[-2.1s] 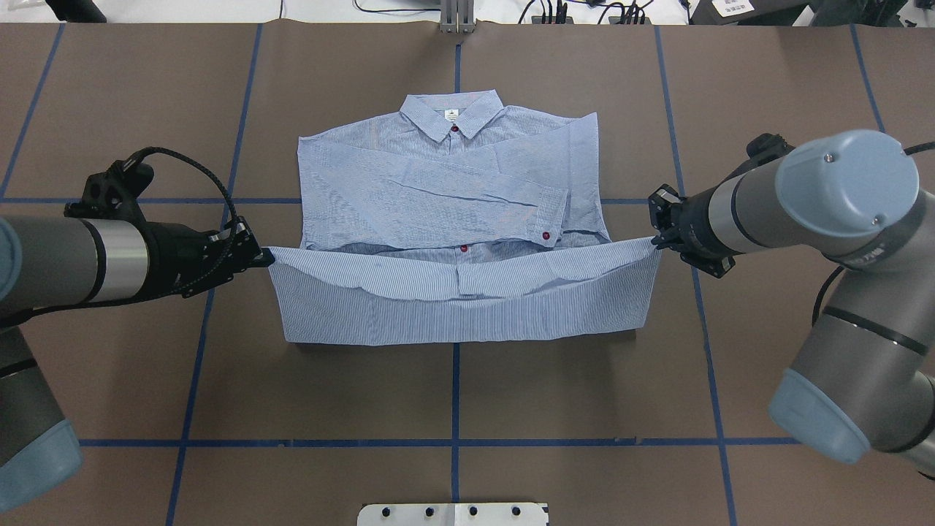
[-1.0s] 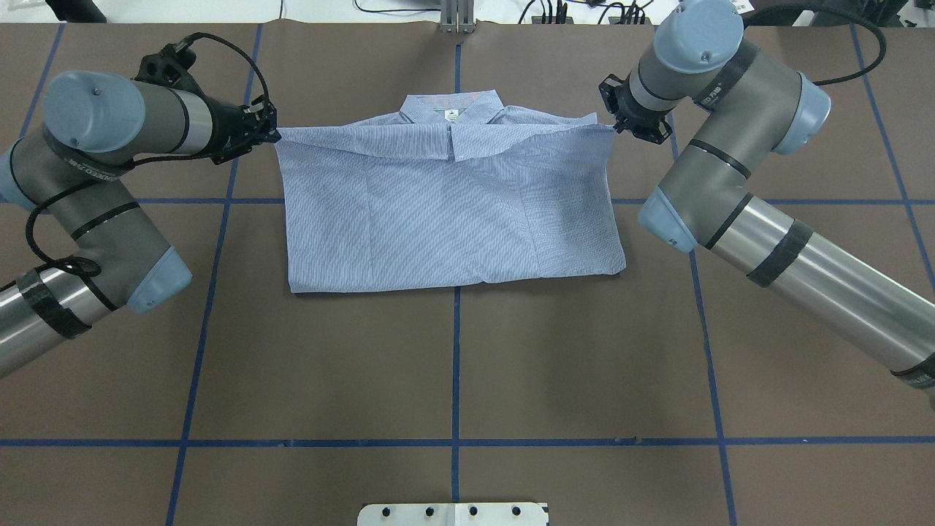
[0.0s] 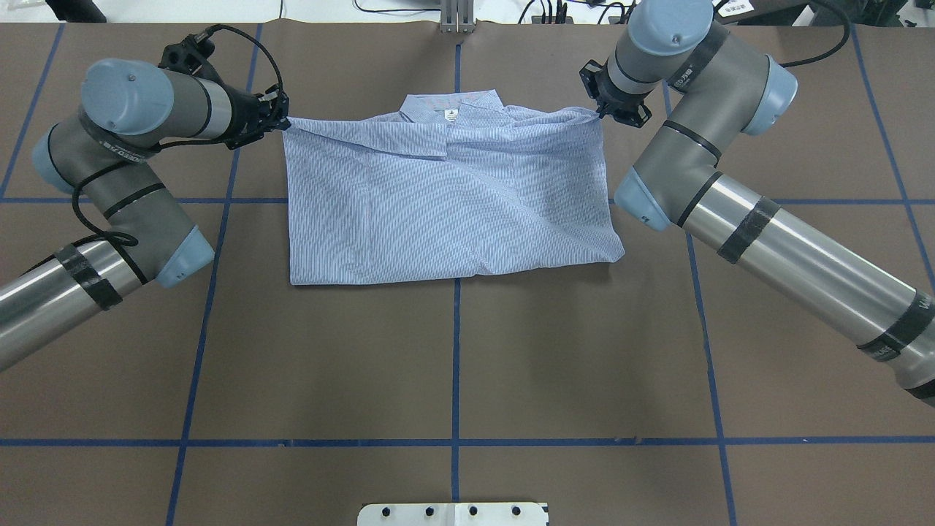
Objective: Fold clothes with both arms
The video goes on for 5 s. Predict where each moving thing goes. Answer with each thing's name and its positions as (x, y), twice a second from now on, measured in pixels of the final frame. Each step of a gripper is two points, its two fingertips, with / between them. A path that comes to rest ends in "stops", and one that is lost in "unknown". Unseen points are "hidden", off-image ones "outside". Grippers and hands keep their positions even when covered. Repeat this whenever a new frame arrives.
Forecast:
light blue striped shirt: (450, 196) (453, 196) (453, 196) (453, 196) (453, 196) (453, 196) (453, 196) (489, 234) (530, 335) (542, 365) (542, 365)
robot's left gripper: (286, 123)/(287, 123) (278, 121)/(289, 112) (246, 116)/(279, 90) (238, 123)/(275, 96) (238, 120)/(276, 92) (229, 124)/(266, 97) (225, 126)/(263, 99) (232, 124)/(269, 95) (262, 141)/(300, 110) (304, 188)/(343, 156) (330, 294)/(374, 265)
robot's right gripper: (600, 112)/(601, 113) (588, 97)/(601, 110) (583, 64)/(619, 104) (592, 168)/(624, 211) (608, 238)/(641, 278) (607, 253)/(624, 276) (609, 253)/(610, 253) (638, 314)/(639, 315) (635, 517)/(636, 518) outside (600, 337)/(646, 388)

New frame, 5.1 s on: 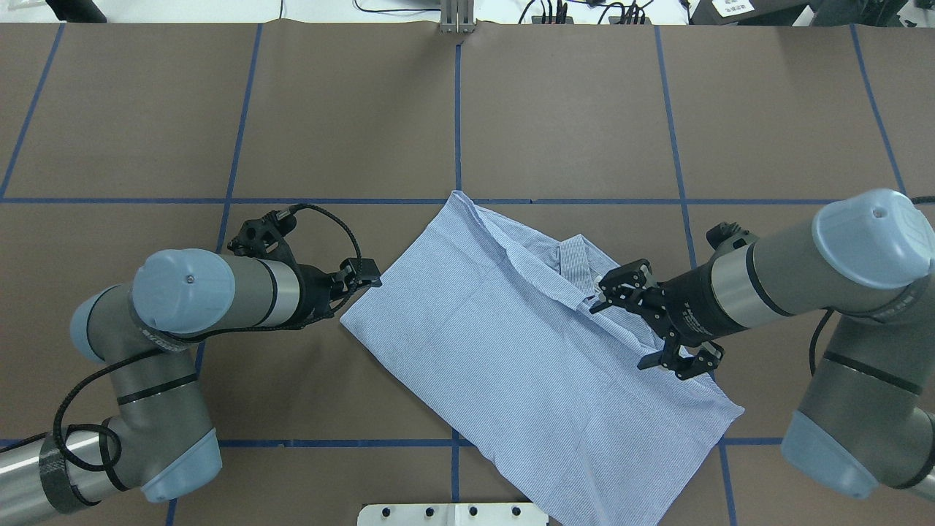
light blue striped shirt: (542, 365) (542, 365) (540, 364) (537, 362) (535, 360) (491, 320) (465, 285) stops
robot's left gripper: (333, 306)/(377, 278) (335, 318)/(375, 295) (341, 316)/(364, 303) (348, 315)/(354, 311) (337, 293)/(338, 293) (346, 171)/(346, 171) (366, 108)/(369, 107) (322, 91)/(353, 77) (219, 102)/(249, 88) (201, 112)/(231, 98) (203, 110)/(232, 96)
robot's right gripper: (595, 314)/(639, 365) (590, 291)/(632, 341) (591, 291)/(633, 340) (591, 291)/(634, 341) (590, 290)/(633, 340) (586, 291)/(628, 341) (564, 288)/(606, 336) (523, 263)/(560, 309) (478, 272)/(500, 288) (493, 263)/(493, 263) (557, 238)/(557, 238)

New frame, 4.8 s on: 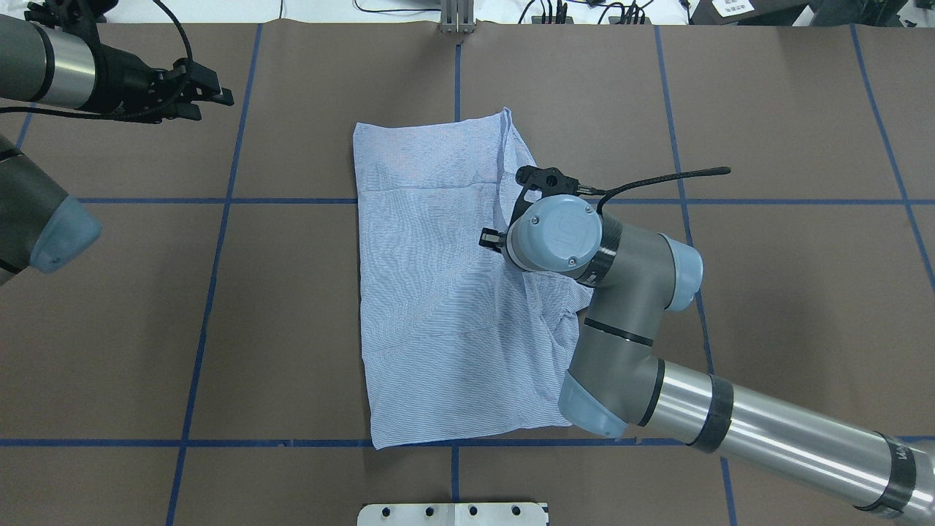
robot's left gripper: (202, 112)/(232, 98) (200, 103)/(230, 89) (193, 99)/(223, 84) stops
robot's right gripper: (531, 245)/(531, 245) (585, 228)/(585, 228) (579, 242)/(579, 242) (547, 314)/(559, 328) (543, 358)/(571, 392) (544, 373)/(573, 405) (554, 378)/(583, 410) (543, 391)/(570, 419) (550, 400)/(552, 402) stops

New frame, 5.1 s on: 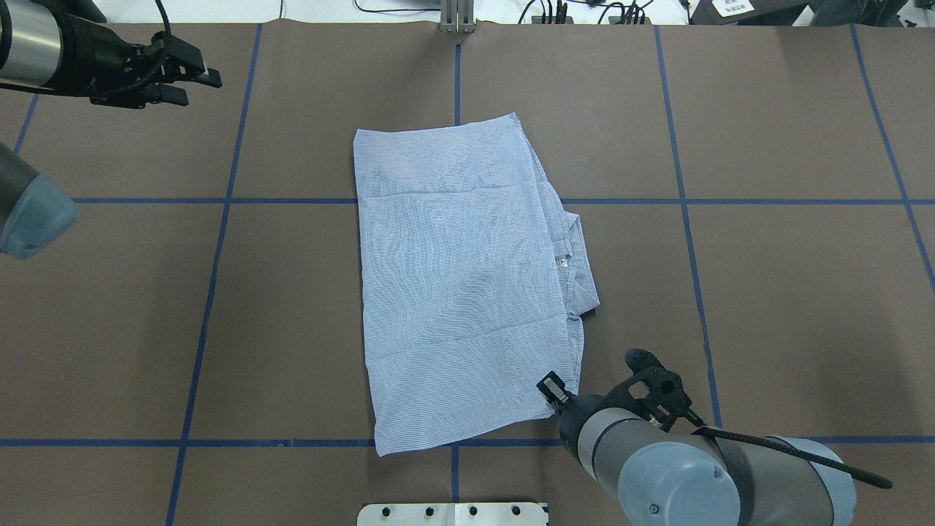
light blue striped shirt: (466, 285) (469, 296) (469, 299) (470, 301) (470, 304) (470, 304) (470, 304) (470, 304) (470, 304) (467, 295) (462, 283)
robot's left gripper: (188, 98)/(219, 81) (216, 138)/(246, 113) (297, 275)/(331, 247) (332, 370)/(365, 344) (353, 445)/(385, 420) (355, 461)/(384, 439) (358, 470)/(382, 453) (363, 472)/(378, 461) (367, 468)/(367, 468) (352, 477)/(353, 477) (354, 446)/(355, 446)
robot's right gripper: (554, 398)/(556, 400) (550, 422)/(551, 424) (548, 431)/(549, 433) (546, 432)/(548, 434) (542, 431)/(544, 433) (541, 431)/(542, 433) (540, 430)/(542, 432) (540, 429)/(542, 431) stops

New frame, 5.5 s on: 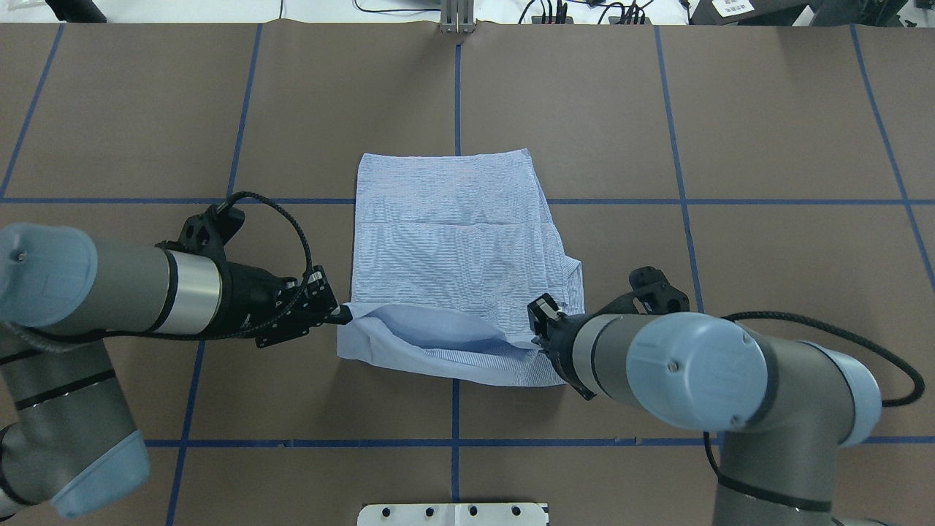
light blue striped shirt: (457, 270) (457, 256) (456, 242) (458, 226) (458, 216) stops
robot's left gripper: (349, 316)/(349, 315) (369, 240)/(370, 240) (367, 190)/(367, 189) (374, 147)/(375, 147) (373, 136)/(373, 135) (368, 129)/(371, 127) (342, 111)/(368, 90) (299, 83)/(327, 63) (258, 74)/(286, 56) (246, 75)/(274, 58) (246, 75)/(274, 57)
robot's right gripper: (540, 341)/(541, 343) (546, 273)/(547, 276) (531, 207)/(532, 209) (534, 168)/(536, 170) (520, 153)/(522, 155) (512, 135)/(521, 143) (508, 81)/(544, 114) (501, 119)/(531, 148) (483, 192)/(483, 192) (491, 206)/(491, 206) (534, 160)/(534, 160)

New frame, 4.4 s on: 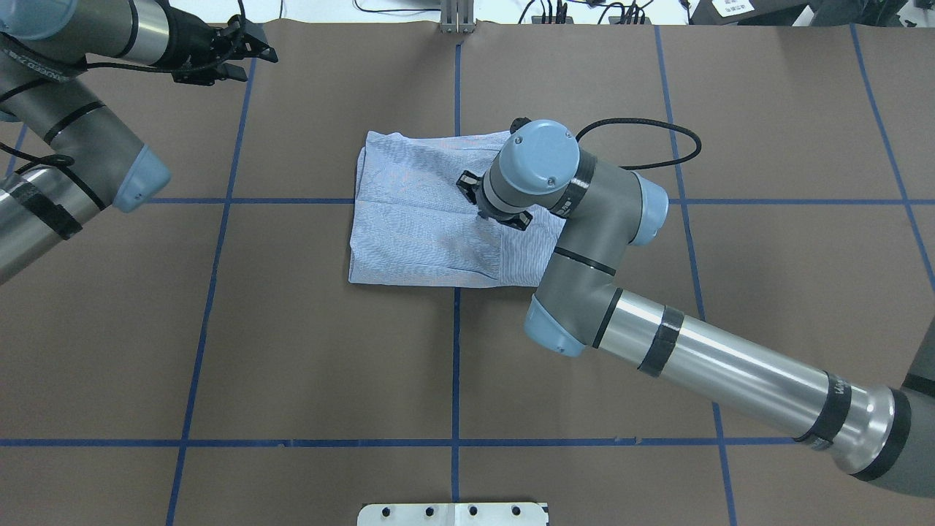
robot's left gripper: (247, 75)/(275, 57) (246, 75)/(274, 58) (246, 74)/(275, 56) (241, 85)/(269, 68) (191, 101)/(219, 88) (83, 109)/(115, 107) outside/(3, 135) outside outside outside outside
robot's right gripper: (482, 211)/(482, 211) (530, 167)/(530, 167) (546, 118)/(546, 118) (521, 115)/(521, 115) (570, 141)/(570, 141) (671, 133)/(716, 151) (818, 144)/(874, 150) (928, 169)/outside outside outside outside

